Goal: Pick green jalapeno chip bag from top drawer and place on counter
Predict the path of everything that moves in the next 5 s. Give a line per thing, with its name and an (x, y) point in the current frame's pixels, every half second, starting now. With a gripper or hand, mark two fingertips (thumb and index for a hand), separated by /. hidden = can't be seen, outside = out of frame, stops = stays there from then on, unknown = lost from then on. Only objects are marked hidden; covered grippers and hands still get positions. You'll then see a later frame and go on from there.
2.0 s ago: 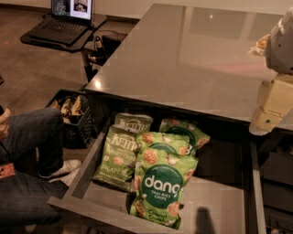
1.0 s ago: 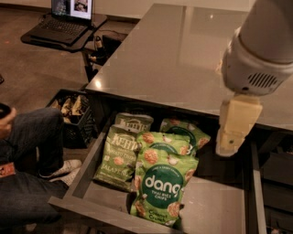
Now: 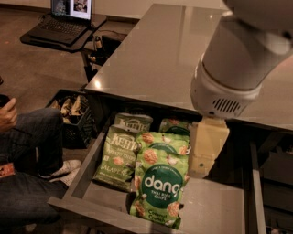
robot gripper: (197, 176)/(194, 94) (162, 185)/(162, 105) (145, 186)/(148, 107) (137, 179)/(141, 110) (127, 165)/(133, 110) (122, 166)/(127, 115) (117, 168)/(122, 120) (115, 167)/(120, 124) (116, 166)/(120, 126) (115, 165)/(120, 127) (114, 165)/(119, 128)
human hand: (14, 98)/(12, 106) (16, 104)/(12, 113) (16, 115)/(12, 122) (29, 116)/(25, 124) (11, 120)/(7, 127) (22, 122)/(18, 129) (33, 123)/(29, 131) (38, 127)/(34, 134) (41, 129)/(37, 136) (44, 129)/(39, 136) (47, 129)/(42, 137)

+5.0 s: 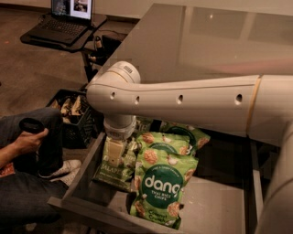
green Kettle jalapeno chip bag: (118, 159) (118, 159) (118, 162) (115, 169) (113, 174) (117, 171) (125, 163) (129, 150) (131, 143) (135, 132) (144, 119)
green Dang rice chip bag: (161, 165) (161, 165) (161, 165) (161, 165) (161, 165) (164, 165) (171, 165) (163, 165) stops
robot gripper: (114, 165)/(119, 128) (112, 165)/(117, 130) (112, 167)/(117, 133) (114, 164)/(117, 142) (116, 155)/(117, 151) (119, 153)/(120, 149) (125, 147)/(127, 143) (130, 141)/(132, 137) (134, 136)/(136, 132) (142, 122)/(144, 118) (148, 107)/(150, 103)
human hand: (47, 129)/(42, 137) (49, 133)/(44, 140) (48, 136)/(43, 142) (41, 130)/(39, 137) (29, 122)/(27, 128) (13, 117)/(11, 124) outside outside outside outside outside

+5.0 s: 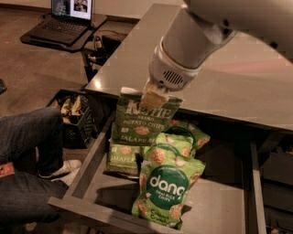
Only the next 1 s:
robot gripper: (148, 107)/(150, 103) (151, 104)/(153, 100) (153, 101)/(155, 96)

